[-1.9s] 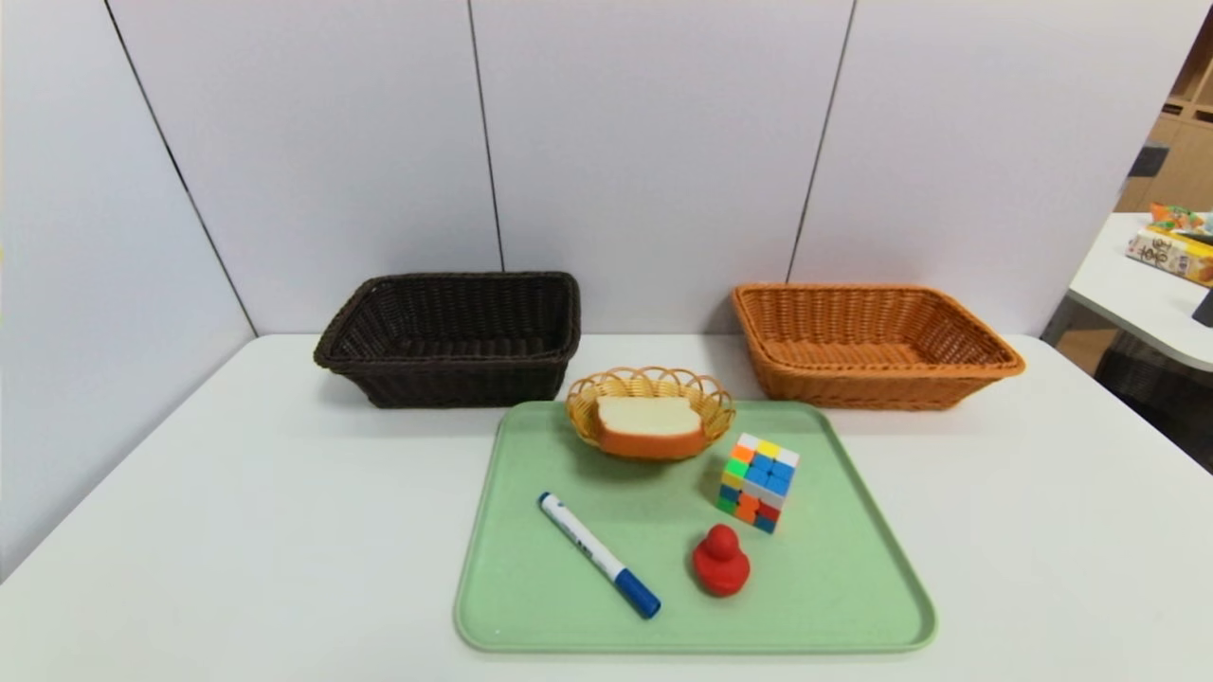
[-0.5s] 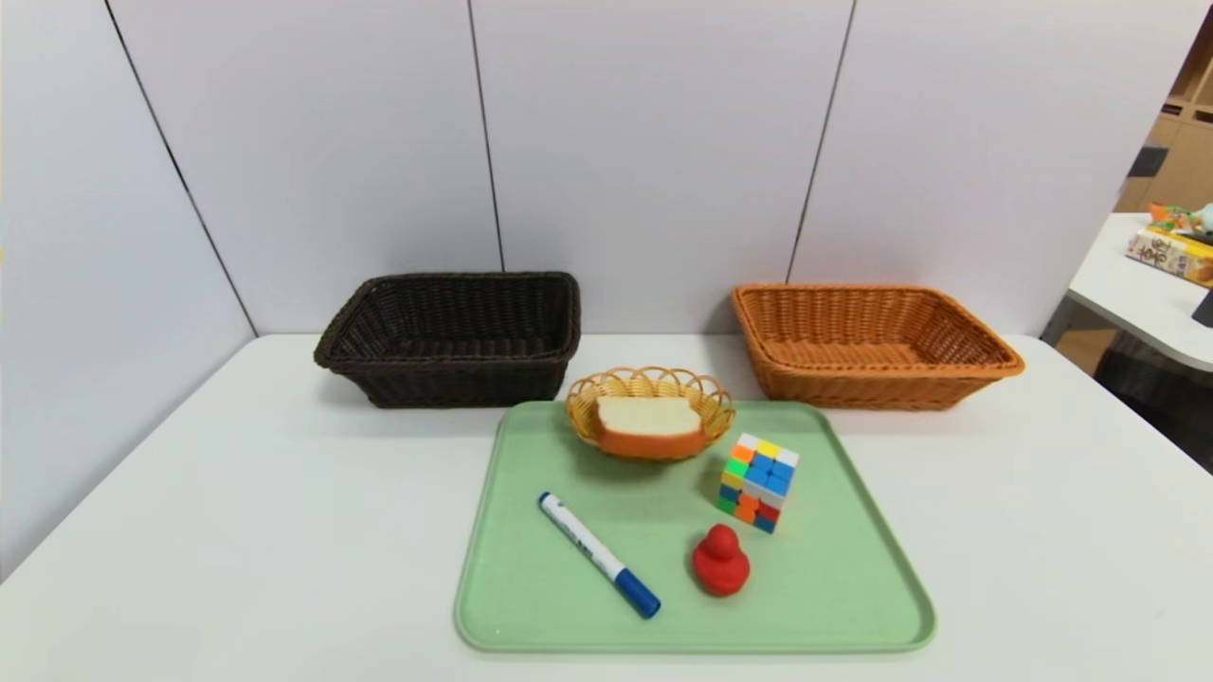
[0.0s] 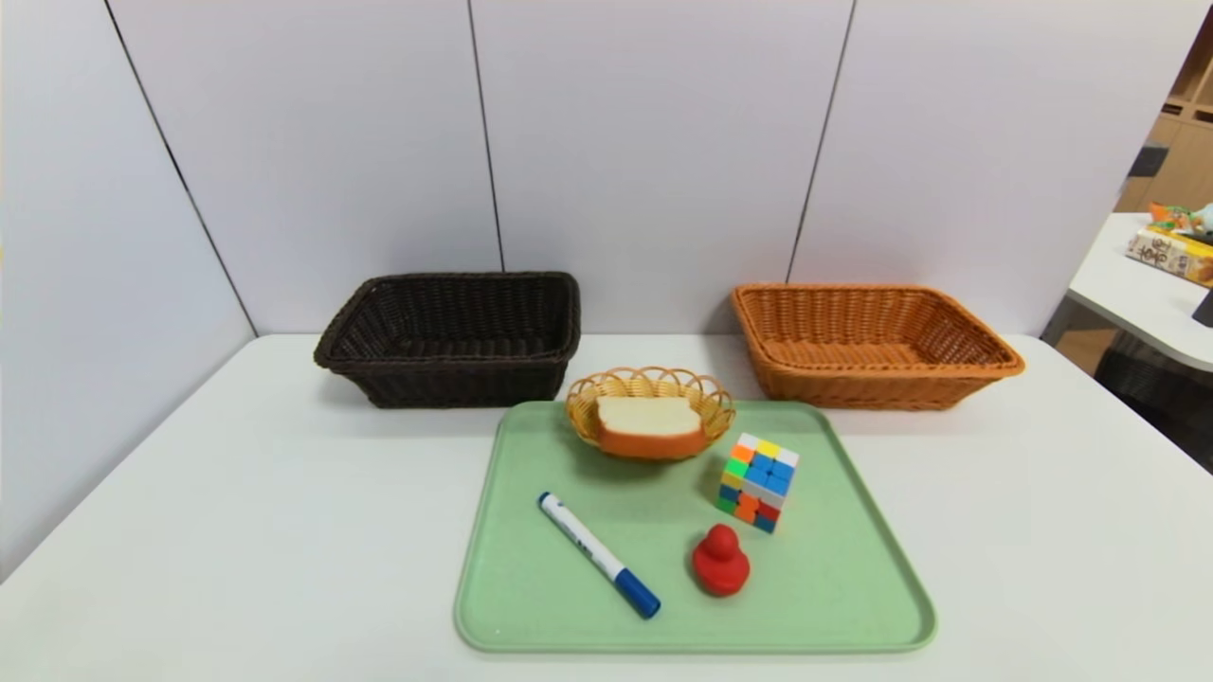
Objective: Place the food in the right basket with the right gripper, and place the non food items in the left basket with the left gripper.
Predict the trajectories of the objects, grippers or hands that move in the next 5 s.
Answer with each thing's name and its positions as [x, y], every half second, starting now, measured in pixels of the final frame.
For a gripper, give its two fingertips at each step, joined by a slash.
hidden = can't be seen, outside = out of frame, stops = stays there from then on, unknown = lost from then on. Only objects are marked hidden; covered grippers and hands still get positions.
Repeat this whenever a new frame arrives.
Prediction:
left gripper: outside outside [32, 343]/[171, 383] [149, 383]/[270, 425] [195, 403]/[309, 447] [195, 414]/[309, 458] [189, 424]/[302, 470] [181, 424]/[296, 471] [175, 422]/[291, 471] stops
right gripper: outside outside [1186, 292]/[1211, 237] [965, 385]/[1031, 304] [813, 410]/[885, 305] [757, 400]/[811, 272] [722, 394]/[758, 242] [702, 439]/[731, 280] [698, 489]/[699, 334] [685, 516]/[664, 367] [676, 522]/[651, 381]

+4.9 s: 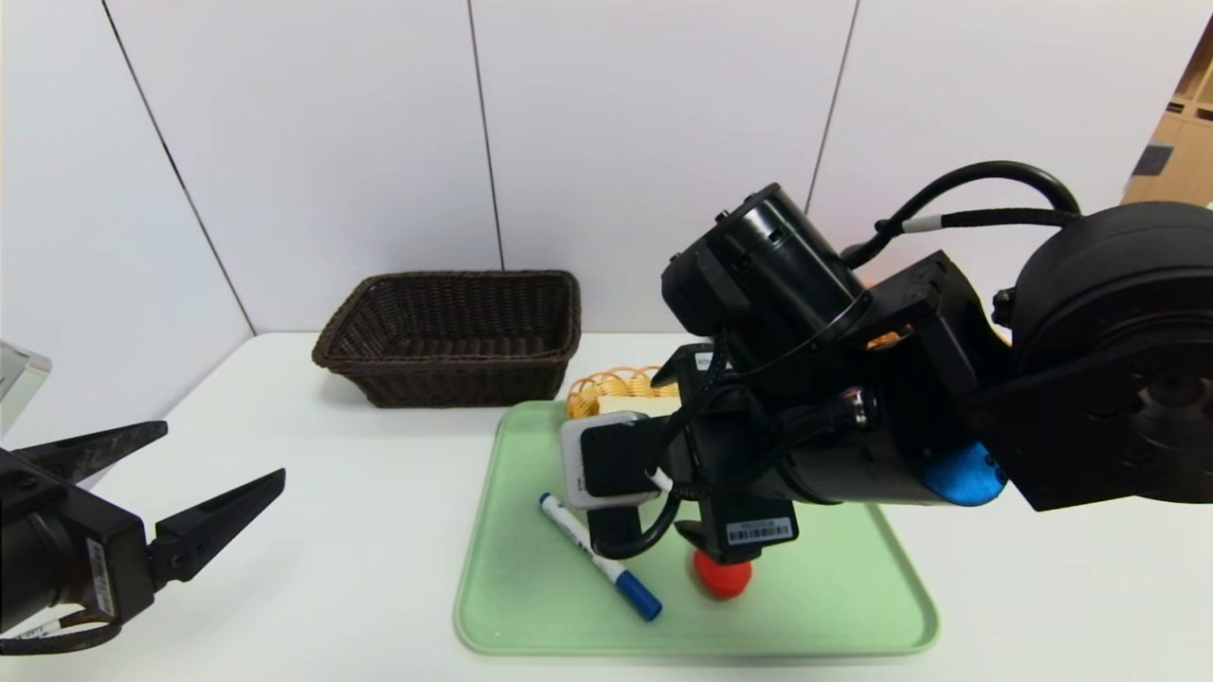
left gripper: [169, 426]/[284, 475] [165, 426]/[282, 477] [161, 427]/[280, 478] [158, 460]/[275, 517] [160, 502]/[273, 567] [165, 500]/[277, 567] [171, 499]/[282, 568] [175, 499]/[285, 569] [177, 500]/[287, 570] stops
right gripper: [675, 525]/[650, 383] [678, 515]/[655, 378] [676, 509]/[654, 374] [656, 499]/[640, 365] [640, 487]/[631, 356] [642, 486]/[634, 361] [645, 485]/[637, 365] [646, 472]/[640, 380] [646, 450]/[643, 399] [646, 441]/[643, 390] [647, 414]/[644, 362]

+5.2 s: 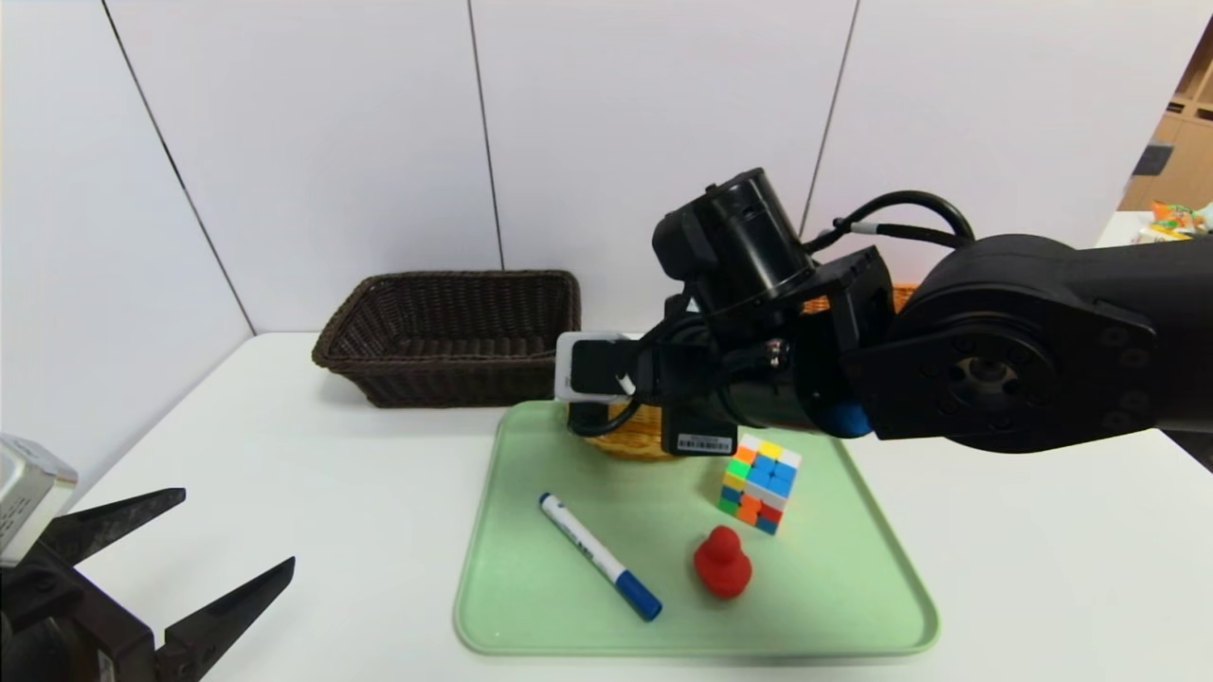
slice of bread: hidden hidden [741, 282] [807, 277] [846, 306] [849, 320] [847, 330] [842, 342] stops
left gripper: [186, 493]/[294, 563] [188, 499]/[296, 568] [188, 502]/[296, 570] [189, 502]/[296, 572] [189, 507]/[296, 577] [191, 509]/[297, 579] [193, 509]/[299, 581] [199, 515]/[303, 585] stops
right gripper: [648, 402]/[646, 349] [697, 350]/[700, 295] [752, 311]/[760, 256] [818, 304]/[829, 250] [852, 331]/[862, 282] [853, 343]/[860, 296] [848, 351]/[854, 307] [842, 356]/[848, 312] [846, 343]/[857, 274] [861, 329]/[874, 241] [900, 303]/[923, 189]

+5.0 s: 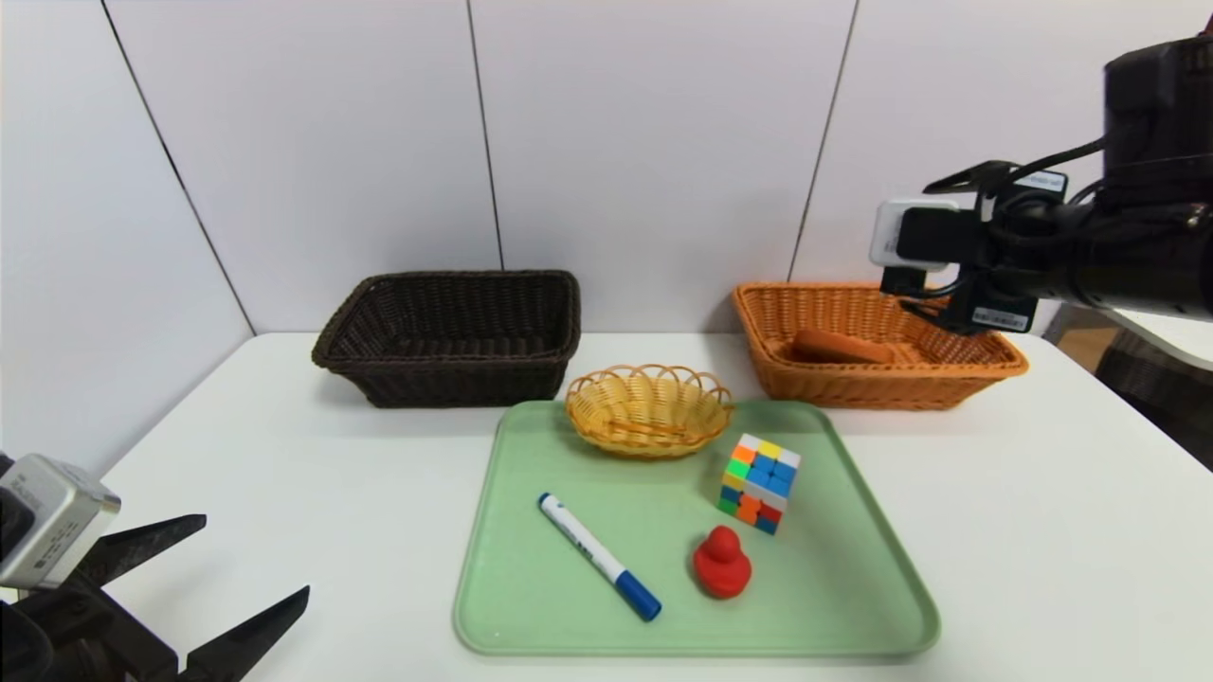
left gripper: [207, 519]/[309, 591] [205, 521]/[307, 595] [196, 519]/[300, 593] [194, 531]/[298, 605] [183, 544]/[288, 622] [174, 551]/[279, 632] [168, 554]/[274, 637] [164, 555]/[271, 639] stops
right gripper: [900, 303]/[923, 189] [934, 237]/[1008, 154] [905, 165]/[1037, 70] [865, 288]/[990, 226] [862, 459]/[951, 368] [925, 560]/[977, 431] [957, 585]/[990, 449] [914, 536]/[948, 433] [832, 509]/[869, 422] [802, 504]/[835, 421] [787, 498]/[817, 419]

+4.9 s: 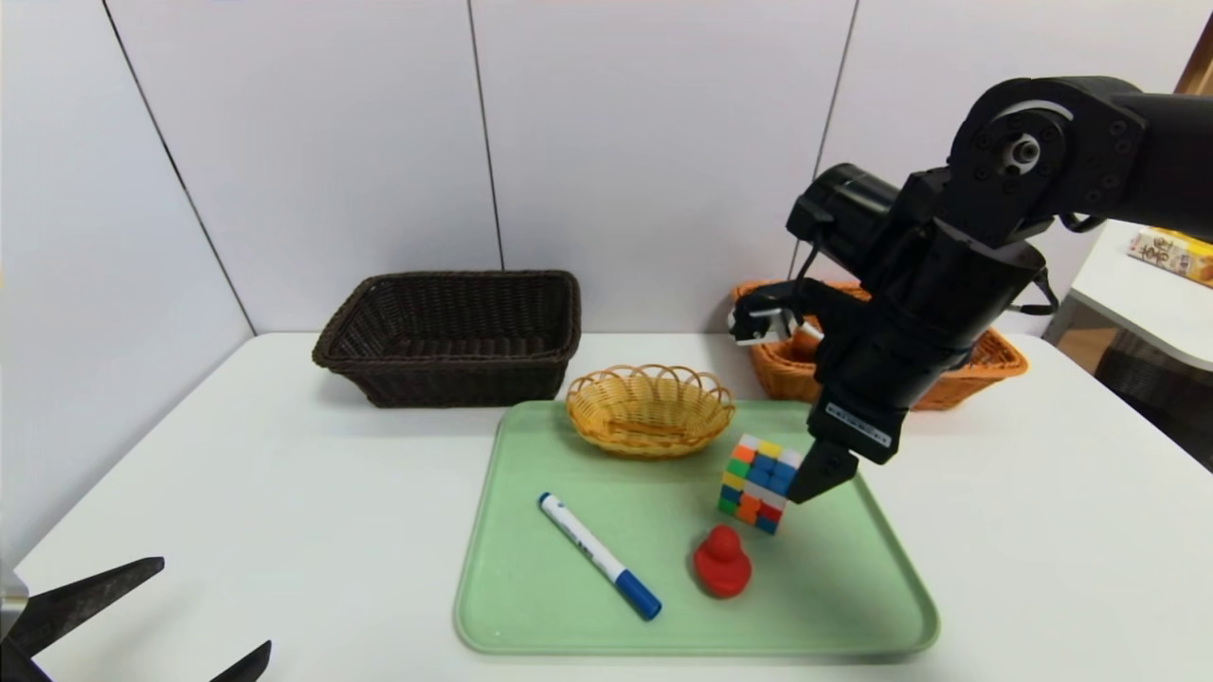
Rubik's cube: [758, 483] [758, 483] [758, 483] [758, 483] [758, 483] [768, 476] [777, 469] [787, 458] [728, 312] [633, 184] [546, 186]
left gripper: [165, 561]/[271, 646] [161, 566]/[267, 650] [161, 566]/[267, 650] [161, 566]/[267, 651] [161, 566]/[267, 652] [162, 562]/[268, 647] [164, 557]/[269, 641] [165, 551]/[269, 636] [162, 535]/[269, 620] stops
right gripper: [788, 498]/[819, 419] [776, 499]/[806, 419] [760, 504]/[788, 426] [757, 516]/[784, 443] [754, 529]/[779, 460] [766, 518]/[791, 451] [778, 508]/[802, 442] [789, 495]/[815, 430] [720, 352]/[759, 288] [619, 224]/[664, 166] [529, 224]/[574, 174]

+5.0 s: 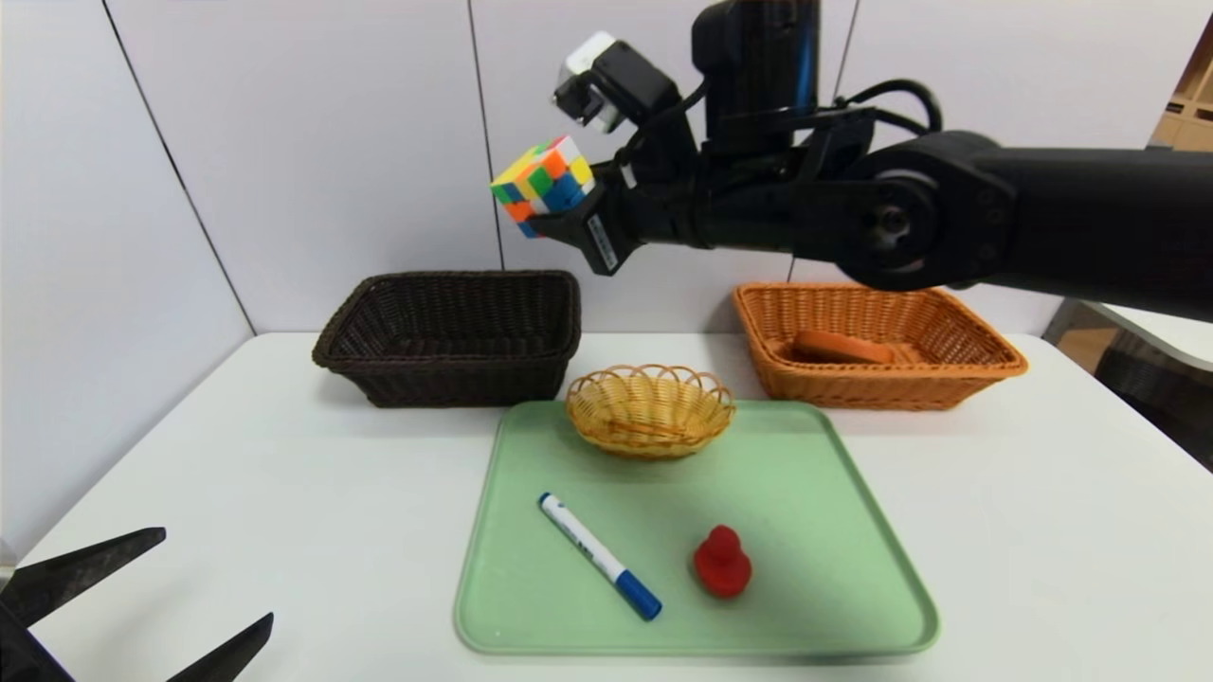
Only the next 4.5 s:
Rubik's cube: [546, 186] [524, 266] [514, 308] [483, 330] [447, 333] stops
left gripper: [165, 532]/[273, 618] [170, 543]/[275, 632] [171, 552]/[275, 641] [169, 556]/[273, 645] [169, 557]/[273, 646] [169, 557]/[273, 646] [169, 555]/[273, 646] [170, 555]/[273, 646] [172, 560]/[274, 650] [175, 509]/[277, 575]
right gripper: [529, 224]/[574, 174] [511, 296]/[547, 255] [503, 337]/[536, 298] [498, 347]/[538, 292] [503, 344]/[553, 282] [551, 355]/[614, 282] [690, 414]/[758, 321] [838, 474]/[916, 375] [947, 527]/[1038, 430] [975, 549]/[1069, 451]

